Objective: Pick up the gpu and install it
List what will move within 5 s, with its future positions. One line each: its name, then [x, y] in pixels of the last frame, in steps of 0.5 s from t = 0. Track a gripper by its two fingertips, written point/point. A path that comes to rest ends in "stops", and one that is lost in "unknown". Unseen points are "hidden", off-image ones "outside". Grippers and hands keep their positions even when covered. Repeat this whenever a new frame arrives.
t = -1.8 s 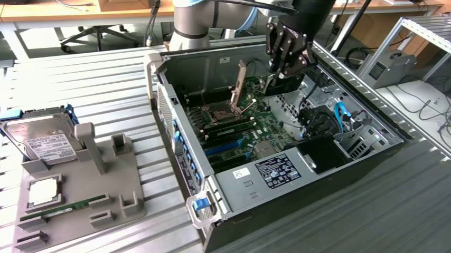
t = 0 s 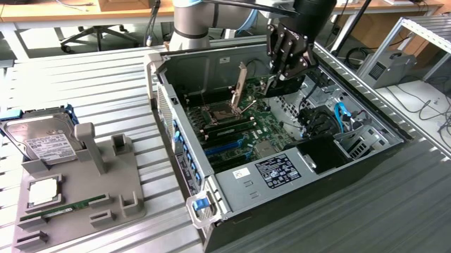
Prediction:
graphics card with metal bracket: [270, 85] [270, 86] [270, 86] [271, 87] [271, 88] [271, 89] [271, 90] [271, 91] [272, 92] stops

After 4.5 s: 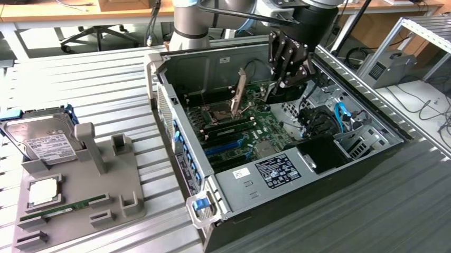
graphics card with metal bracket: [272, 93] [273, 94] [274, 96] [275, 98] [276, 99] [276, 100] [277, 101] [278, 102] [279, 104] stops
gripper: [273, 87]/[277, 92] [274, 88]/[277, 94] [274, 89]/[278, 95] [275, 91]/[279, 96] [276, 92]/[280, 98] [277, 93]/[281, 99] [278, 95]/[282, 100] [279, 96]/[282, 102] [279, 97]/[283, 103] stops

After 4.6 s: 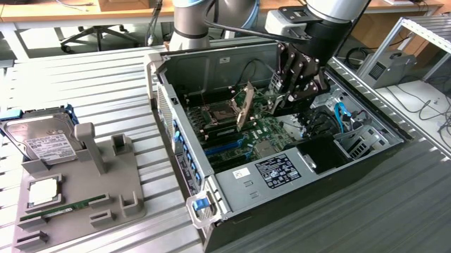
graphics card with metal bracket: [280, 105] [281, 107] [282, 108] [283, 109] [284, 109] [285, 111] [286, 112] stops
gripper: [280, 99]/[284, 105] [281, 100]/[285, 106] [282, 101]/[286, 107] [283, 103]/[287, 108] [284, 104]/[287, 110] [284, 105]/[288, 111] [285, 106]/[289, 112] [286, 107]/[290, 113] stops

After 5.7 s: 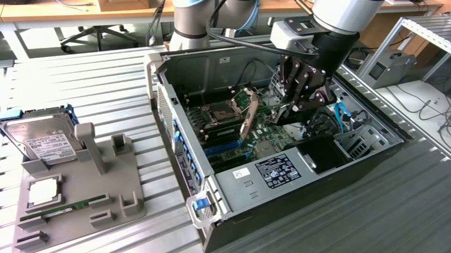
graphics card with metal bracket: [285, 114] [283, 113] [282, 112] [281, 112] [280, 112] [279, 112] [279, 112] [278, 112] [277, 113] [276, 114] [268, 115]
gripper: [284, 108]/[288, 114] [282, 106]/[287, 112] [281, 104]/[285, 111] [280, 104]/[285, 110] [280, 104]/[285, 110] [280, 105]/[284, 111] [278, 105]/[282, 111] [276, 106]/[280, 112] stops

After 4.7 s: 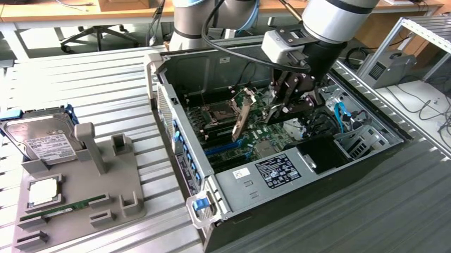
graphics card with metal bracket: [276, 114] [263, 116] [251, 118] [239, 120] [231, 122] [231, 124] [230, 125] [229, 127] [227, 128] [225, 130] [223, 132]
gripper: [274, 108]/[278, 115] [273, 110]/[277, 116] [263, 108]/[267, 114] [242, 114]/[245, 120] [234, 119]/[237, 125] [234, 122]/[237, 128] [235, 124]/[238, 130] [233, 126]/[236, 132] [231, 127]/[234, 133] [228, 128]/[231, 134] [227, 129]/[230, 135]

